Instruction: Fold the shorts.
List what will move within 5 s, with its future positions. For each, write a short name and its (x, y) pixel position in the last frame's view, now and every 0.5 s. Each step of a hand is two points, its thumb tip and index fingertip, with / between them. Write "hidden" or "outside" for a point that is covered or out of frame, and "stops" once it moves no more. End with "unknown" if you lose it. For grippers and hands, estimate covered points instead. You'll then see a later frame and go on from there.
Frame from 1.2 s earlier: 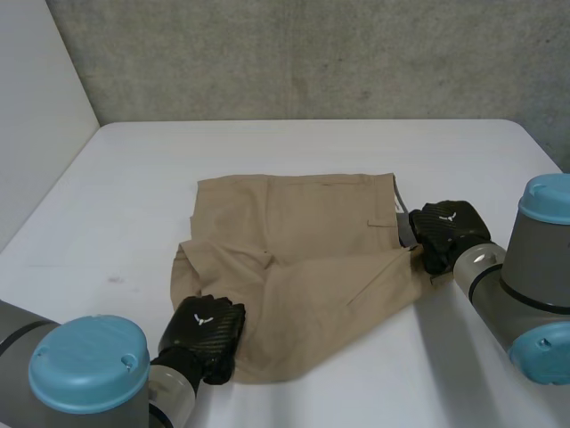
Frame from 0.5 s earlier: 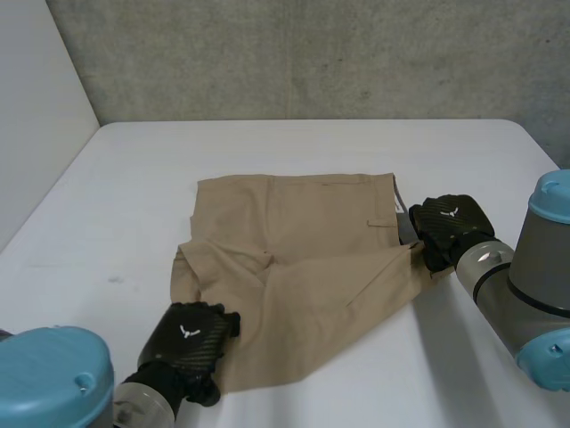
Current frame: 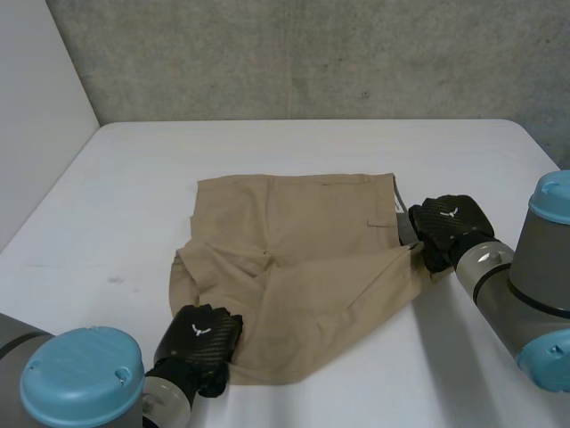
khaki shorts: (296, 269) (307, 243) (298, 301) (307, 265) (311, 247) (313, 250) (313, 250) (312, 253) (323, 260) (343, 269) (336, 274)
left robot hand: (219, 382)/(237, 333) (166, 290)/(178, 254) (139, 317)/(155, 287) (200, 208)/(213, 176) (211, 197)/(230, 144) (194, 251)/(214, 186) (181, 278)/(191, 248) (176, 290)/(187, 254) (180, 294)/(197, 237) (185, 282)/(207, 208) (178, 285)/(199, 205)
right robot hand: (427, 259)/(416, 235) (457, 278)/(434, 248) (463, 314)/(432, 285) (419, 234)/(402, 209) (416, 217)/(400, 175) (429, 266)/(409, 204) (429, 290)/(416, 251) (437, 278)/(428, 250) (457, 278)/(448, 250) (487, 282)/(479, 253) (311, 303)/(301, 287)

